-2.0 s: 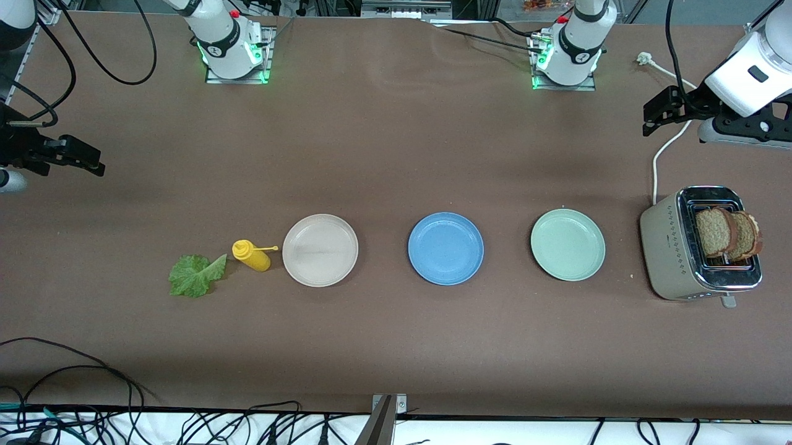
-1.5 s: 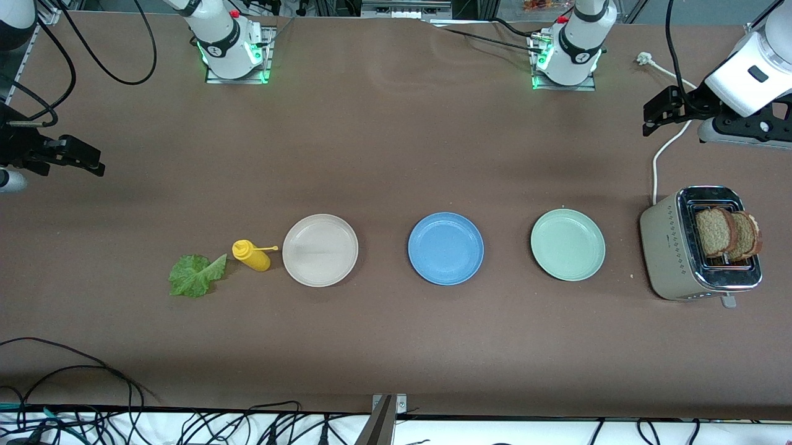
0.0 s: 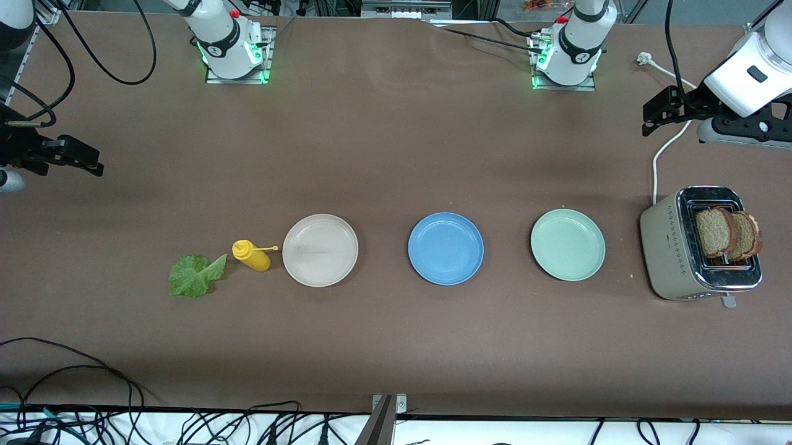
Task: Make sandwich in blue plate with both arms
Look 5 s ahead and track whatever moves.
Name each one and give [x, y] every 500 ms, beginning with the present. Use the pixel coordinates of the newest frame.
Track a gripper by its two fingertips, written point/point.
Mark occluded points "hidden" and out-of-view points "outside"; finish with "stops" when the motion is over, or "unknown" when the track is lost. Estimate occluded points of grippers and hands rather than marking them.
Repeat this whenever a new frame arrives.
robot's left gripper: [645, 131]/[698, 137] [645, 131]/[697, 137] [645, 131]/[697, 137] [645, 131]/[697, 137] [648, 132]/[700, 138] [648, 135]/[699, 141] [648, 142]/[698, 147] [670, 167]/[718, 169] [707, 195]/[751, 199] [726, 214]/[767, 217] [725, 220]/[760, 221]

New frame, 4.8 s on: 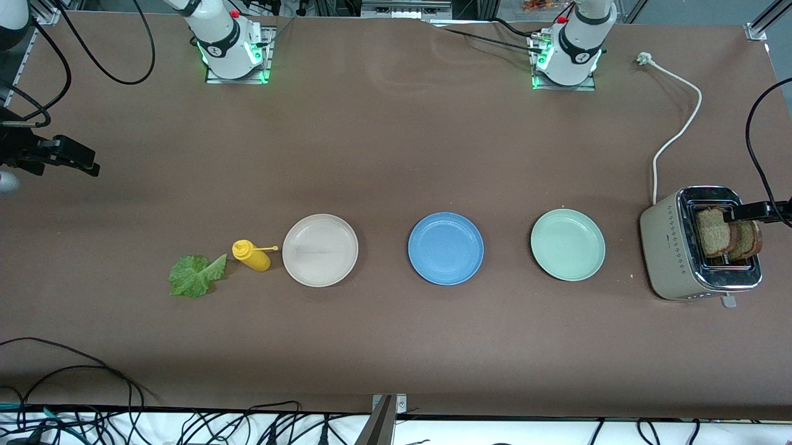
bread slice: [712, 234] [712, 234] [712, 234] [709, 234] [713, 233] [703, 232] [626, 229] [534, 225] [471, 226] [458, 236] [446, 246]
robot's left gripper: [726, 217]/[763, 218] [714, 225]/[748, 225] [711, 225]/[742, 225] [707, 225]/[714, 225] [713, 226]/[718, 226] [718, 217]/[723, 218] [661, 203]/[666, 204] [568, 191]/[571, 194] [469, 217]/[471, 219] [444, 232]/[447, 234] [454, 242]/[456, 243]

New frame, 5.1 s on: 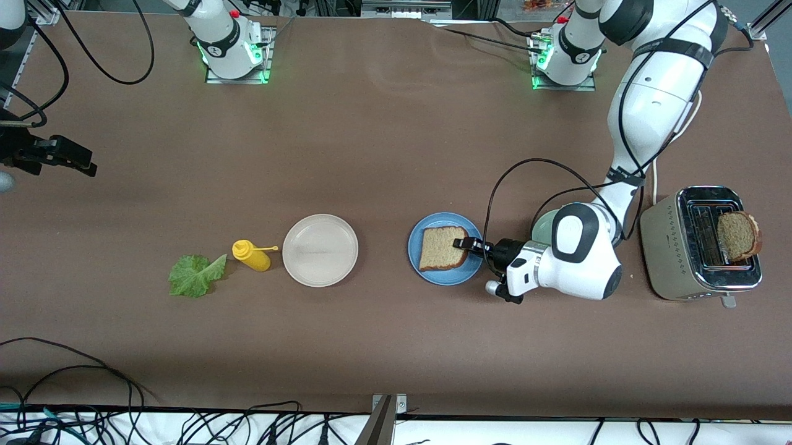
robot's left gripper: [454, 241]/[456, 242] [457, 243]/[461, 245] [481, 247]/[498, 259] [524, 245]/[549, 265] [587, 223]/[622, 248] [619, 179]/[664, 201] [647, 164]/[698, 179] [650, 135]/[700, 149] [642, 132]/[693, 145] stops
robot's right gripper: [41, 170]/[92, 172] [50, 168]/[101, 168] [63, 171]/[113, 171] [82, 193]/[130, 192] [114, 238]/[157, 235] [138, 271]/[174, 265] [151, 281]/[185, 274] [168, 289]/[201, 282] [178, 291]/[198, 285] [187, 290]/[190, 289] [191, 282]/[192, 282]

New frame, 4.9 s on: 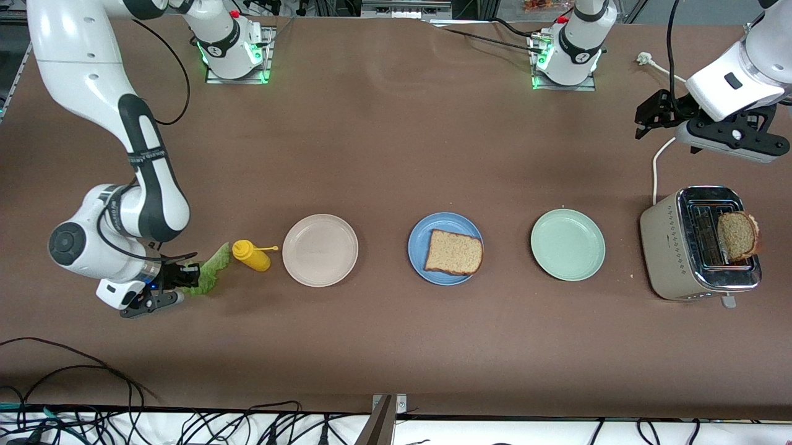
green lettuce leaf: [203, 272] [195, 248] [218, 227] [242, 205] [277, 191] [343, 195] [401, 207] [433, 220] [453, 232] stops
robot's right gripper: [192, 284]/[193, 284] [179, 263]/[180, 263] [160, 231]/[162, 230] [192, 214]/[194, 213] [255, 202]/[257, 202] [324, 203]/[326, 204] [381, 214]/[383, 214] [426, 222]/[427, 223] [433, 233]/[434, 234] [437, 238]/[438, 239] [441, 236]/[443, 238]

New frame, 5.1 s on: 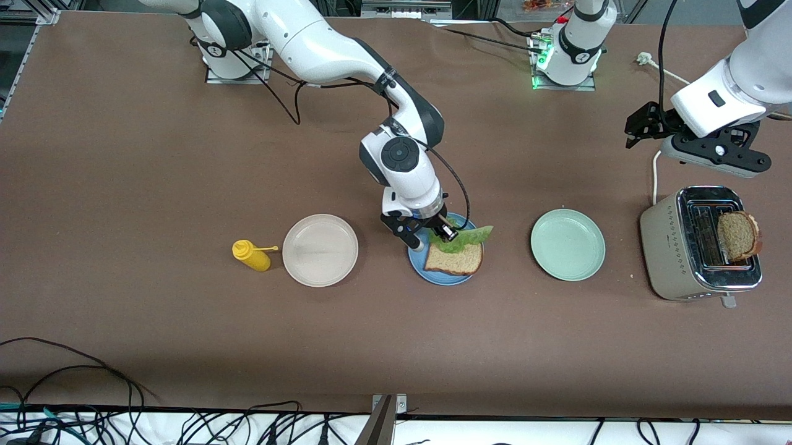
robot's left gripper: [630, 144]/[679, 158] [630, 144]/[679, 158] [630, 144]/[680, 158] [630, 144]/[679, 158] [630, 144]/[679, 158] [630, 144]/[679, 158] [655, 152]/[705, 162] [687, 175]/[735, 179] [723, 198]/[769, 204] [720, 201]/[767, 209] [710, 199]/[758, 208]
robot's right gripper: [439, 234]/[445, 240] [426, 229]/[449, 247] [400, 235]/[431, 251] [331, 235]/[367, 245] [263, 228]/[301, 229] [200, 221]/[239, 213] [171, 231]/[206, 210] [158, 247]/[183, 217] [181, 263]/[197, 231] [209, 274]/[218, 241] [229, 276]/[235, 243]

